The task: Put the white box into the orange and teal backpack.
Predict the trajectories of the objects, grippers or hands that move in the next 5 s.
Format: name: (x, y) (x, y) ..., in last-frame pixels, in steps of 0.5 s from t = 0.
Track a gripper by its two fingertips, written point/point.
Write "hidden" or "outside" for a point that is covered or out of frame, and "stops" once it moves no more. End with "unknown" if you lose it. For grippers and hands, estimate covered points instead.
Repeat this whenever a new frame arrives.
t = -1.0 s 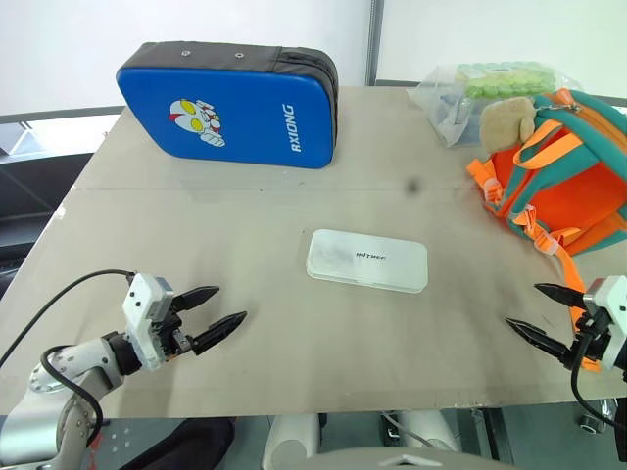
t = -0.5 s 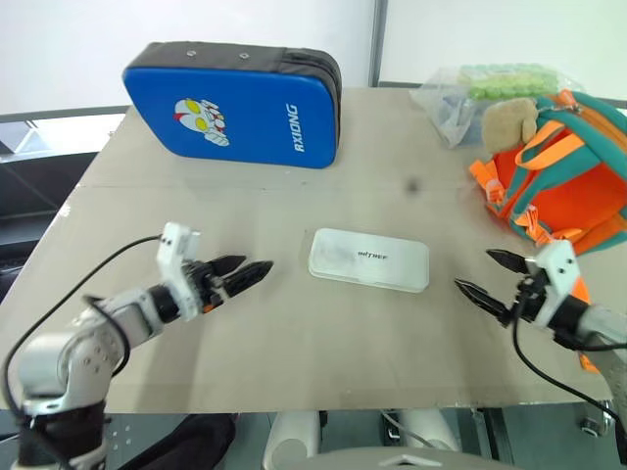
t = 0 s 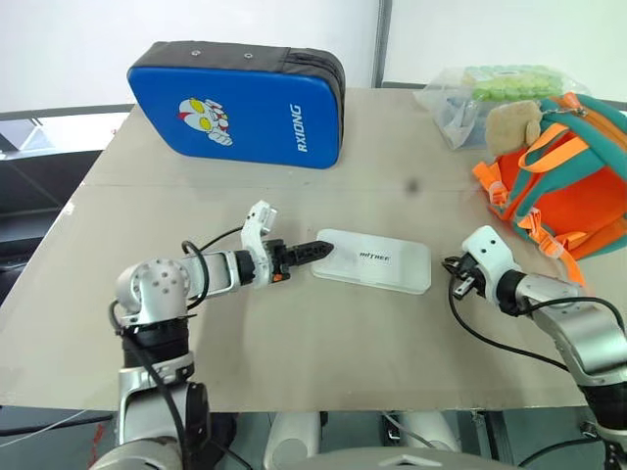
white plastic box: (369, 260) (366, 256) (362, 251) (358, 247) (343, 222) (279, 133) (285, 116) (313, 126) (374, 166) hidden hidden
orange and teal backpack: (568, 174) (568, 174) (568, 174) (568, 174) (556, 160) (476, 195) (465, 208) (469, 207) (473, 206) (484, 206) (484, 207)
beige plush zipper charm: (509, 124) (509, 124) (509, 124) (509, 124) (506, 99) (406, 170) (395, 197) (408, 198) (415, 197) (428, 189) (420, 182)
left gripper: (334, 247)/(327, 250) (347, 249)/(340, 254) (353, 257)/(346, 259) (350, 255)/(344, 258) (339, 232)/(333, 238) (279, 155)/(274, 164) (282, 140)/(276, 149) (308, 148)/(300, 152) (364, 189)/(357, 175) (432, 213)/(428, 191) (412, 214)/(409, 182)
right gripper: (441, 264)/(446, 258) (455, 244)/(477, 233) (487, 220)/(534, 206) (492, 180)/(529, 176) (492, 157)/(509, 157) (429, 234)/(452, 230) (432, 260)/(454, 254) (448, 256)/(469, 251) (450, 246)/(472, 242) (448, 242)/(469, 239) (445, 246)/(467, 243)

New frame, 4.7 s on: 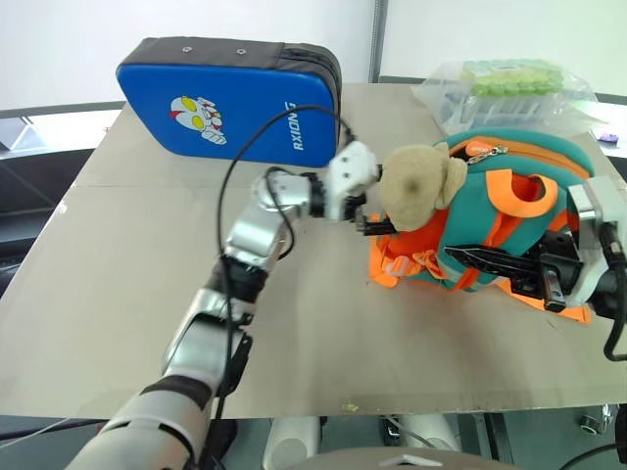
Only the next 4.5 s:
orange and teal backpack: (484, 208) (484, 207) (483, 206) (476, 188) (455, 144) (448, 135) (454, 162) (446, 165) (439, 169) (443, 173)
beige plush zipper charm: (420, 185) (420, 179) (419, 173) (408, 142) (372, 64) (340, 87) (325, 209) (324, 229) (329, 228) (344, 241)
left gripper: (421, 224)/(419, 177) (405, 207)/(403, 184) (389, 191)/(387, 191) (379, 132)/(383, 161) (344, 50)/(355, 84) (321, 76)/(330, 105) (320, 209)/(318, 221) (324, 224)/(310, 228) (301, 240)/(273, 232) (266, 288)/(236, 270)
right gripper: (444, 249)/(466, 245) (445, 245)/(468, 241) (447, 240)/(469, 237) (463, 214)/(482, 209) (499, 142)/(511, 135) (516, 112)/(525, 104) (508, 134)/(516, 125) (481, 160)/(504, 144) (465, 227)/(505, 198) (497, 277)/(527, 246)

